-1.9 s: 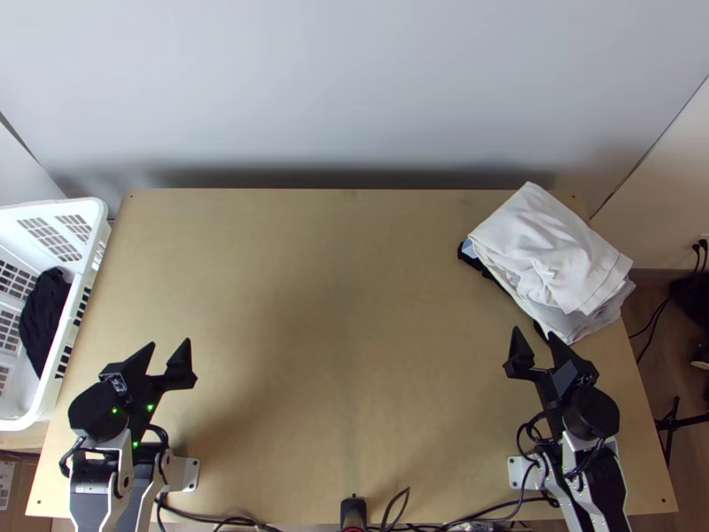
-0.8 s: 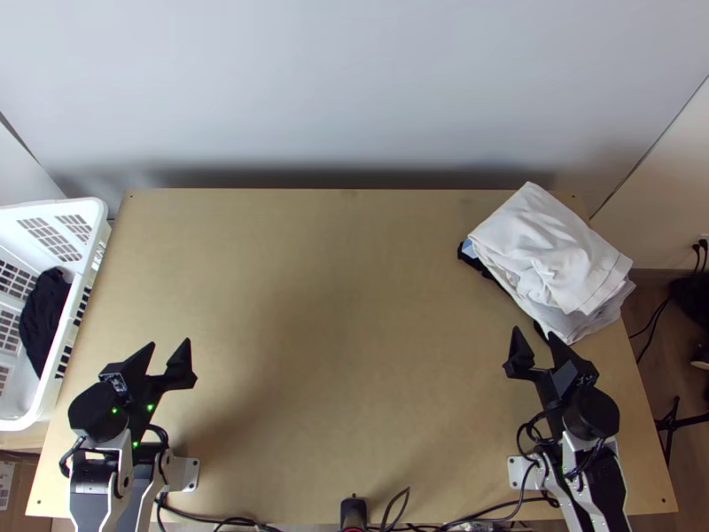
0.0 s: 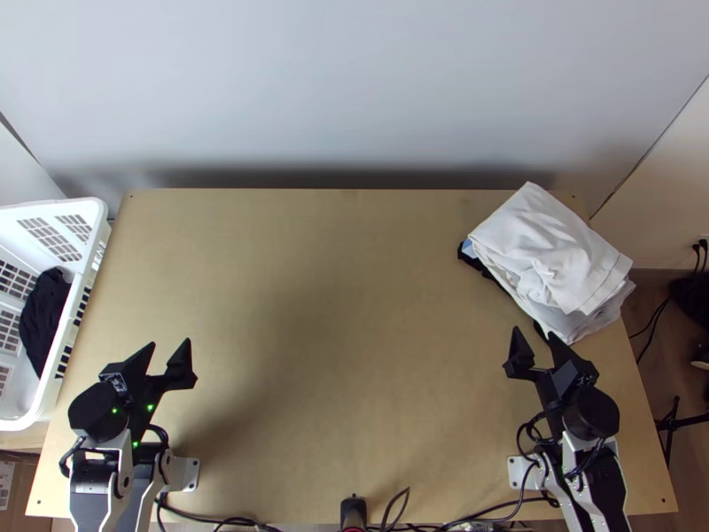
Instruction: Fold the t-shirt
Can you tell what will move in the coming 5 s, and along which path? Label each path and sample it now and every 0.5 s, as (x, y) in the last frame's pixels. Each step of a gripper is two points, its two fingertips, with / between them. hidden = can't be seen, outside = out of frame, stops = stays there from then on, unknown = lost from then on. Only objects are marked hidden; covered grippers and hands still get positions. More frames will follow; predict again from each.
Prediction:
robot's left gripper: (157, 344)/(194, 341) (157, 344)/(193, 341) (159, 345)/(195, 342) (119, 322)/(158, 315) (78, 275)/(117, 261) (71, 263)/(107, 238) (68, 294)/(94, 260) (90, 308)/(114, 277) (86, 296)/(110, 266) outside/(17, 273) outside/(3, 307)

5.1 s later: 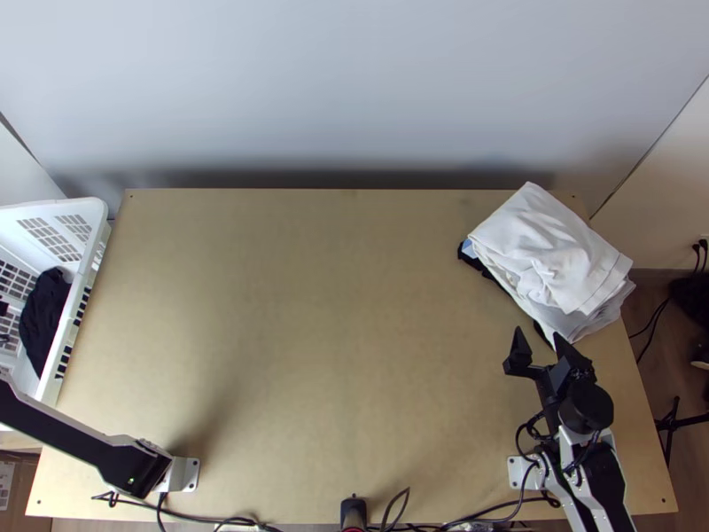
black t-shirt: (43, 317) (43, 317) (43, 317) (40, 316) (40, 284) (55, 204) (277, 277) (319, 314) (336, 313) stops
robot's left gripper: outside/(8, 308) (27, 339)/(41, 310) (53, 342)/(66, 315) (64, 335)/(65, 333) outside (33, 169)/(33, 167) (258, 239)/(259, 239) (366, 309)/(368, 309) (398, 291)/(427, 299) (296, 230)/(327, 230) (252, 236)/(284, 234)
robot's right gripper: (513, 326)/(554, 332) (512, 329)/(552, 335) (514, 330)/(554, 337) (514, 331)/(554, 338) (515, 330)/(556, 337) (522, 324)/(563, 331) (532, 316)/(573, 322) (538, 306)/(582, 314) (511, 284)/(552, 295) (434, 287)/(471, 292) (385, 297)/(419, 298)

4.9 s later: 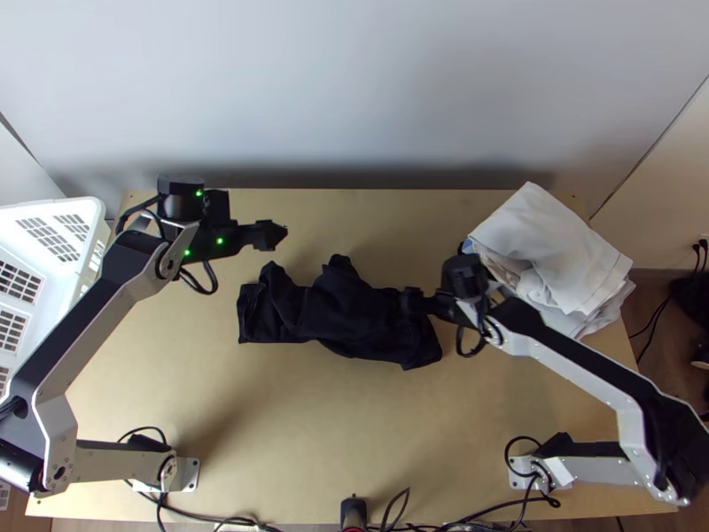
black t-shirt: (339, 314) (339, 314) (339, 314) (340, 314) (341, 312) (369, 297) (387, 290) (385, 293) stops
robot's left gripper: (257, 236)/(289, 234) (245, 238)/(277, 235) (241, 238)/(273, 235) (236, 242)/(268, 239) (218, 245)/(249, 240) (211, 266)/(242, 260) (241, 290)/(270, 285) (292, 266)/(319, 263) (293, 277)/(322, 275) (291, 297)/(319, 296) (305, 303)/(312, 303)
robot's right gripper: (392, 296)/(427, 298) (375, 314)/(411, 313) (381, 325)/(413, 324) (391, 314)/(400, 314) (403, 304)/(403, 304) (448, 227)/(448, 227) (471, 208)/(471, 208) (465, 223)/(465, 223) stops

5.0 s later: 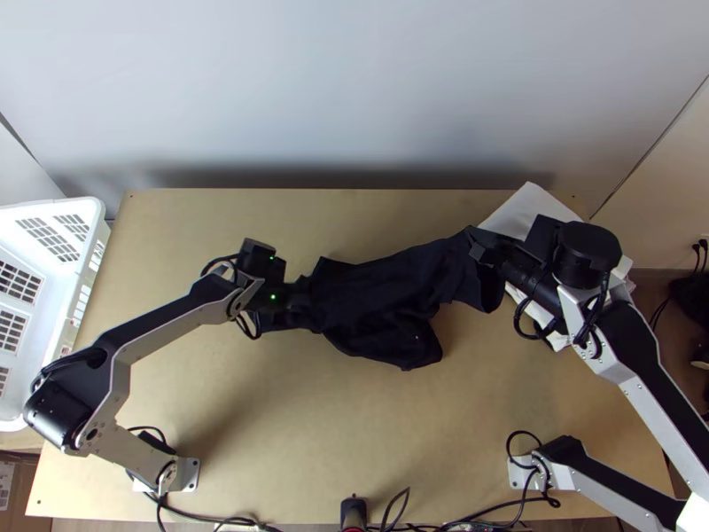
black t-shirt: (383, 296) (367, 279) (375, 227) (372, 316) (356, 386) (340, 380) (334, 336) (329, 311) (327, 317) stops
robot's left gripper: (305, 303)/(312, 303) (290, 218)/(290, 218) (192, 104)/(192, 104) (27, 173)/(27, 173) (146, 244)/(146, 244) (261, 237)/(261, 237) (254, 195)/(254, 195) (227, 187)/(240, 170) (202, 199)/(222, 180) (193, 252)/(217, 237) (189, 313)/(217, 302)
robot's right gripper: (462, 227)/(462, 227) (466, 215)/(466, 215) (547, 145)/(547, 145) outside (603, 332)/(603, 332) (445, 267)/(445, 267) (438, 208)/(438, 208) (425, 175)/(445, 188) (458, 247)/(487, 265) (450, 354)/(480, 364) (431, 411)/(461, 407)

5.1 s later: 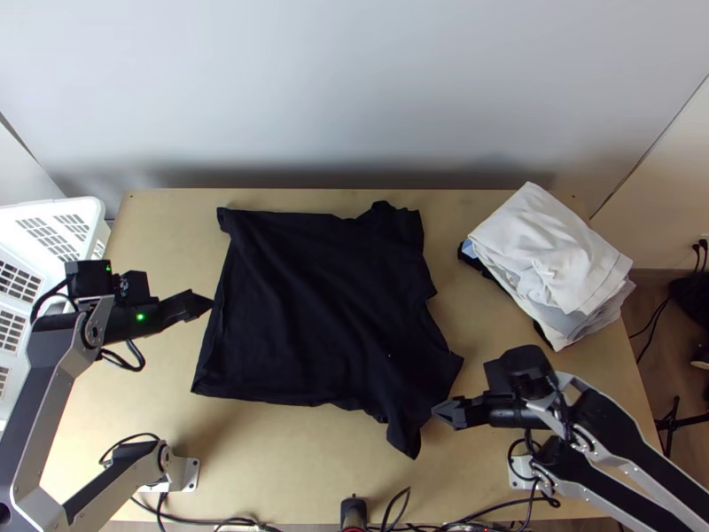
black t-shirt: (327, 318) (327, 318) (327, 318) (328, 317) (328, 317) (328, 317) (327, 310) (335, 259) (367, 252) (363, 236) (348, 215)
robot's left gripper: (189, 317)/(217, 306) (189, 320)/(217, 310) (177, 323)/(205, 311) (181, 381)/(211, 371) (200, 381)/(231, 377) (189, 375)/(221, 373) (216, 368)/(218, 368) (200, 235)/(200, 235) (137, 144)/(137, 144) (91, 160)/(91, 160) (100, 143)/(100, 143)
robot's right gripper: (427, 414)/(457, 408) (411, 408)/(437, 403) (426, 394)/(427, 393) (431, 387)/(431, 387) (433, 385)/(433, 385) (434, 384)/(434, 384) (433, 377)/(433, 377) (449, 262)/(449, 262) (582, 214)/(582, 214) (695, 339)/(695, 339) (560, 225)/(560, 225)

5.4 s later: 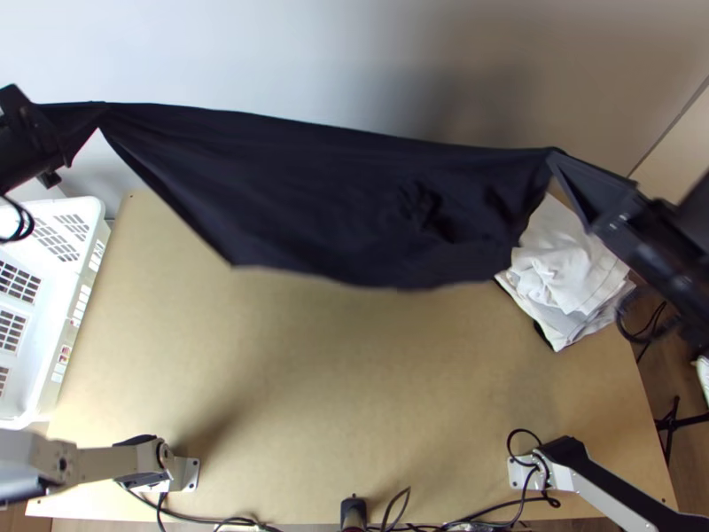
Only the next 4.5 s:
black t-shirt: (337, 197) (391, 320) (400, 371) (410, 422) (406, 436) (383, 395) (360, 355) (345, 333) stops
robot's left gripper: (116, 109)/(116, 109) (154, 260)/(154, 260) (195, 308)/(195, 308) (201, 340)/(201, 340) (160, 437)/(160, 437) (257, 309)/(257, 309) (246, 217)/(246, 217) (239, 226)/(239, 226) stops
robot's right gripper: (546, 151)/(546, 151) (570, 297)/(570, 297) (510, 315)/(510, 315) (584, 351)/(584, 351) (665, 488)/(664, 487) (453, 324)/(453, 324) (452, 205)/(452, 205) (453, 213)/(461, 220) (431, 219)/(453, 227) (421, 249)/(437, 256)

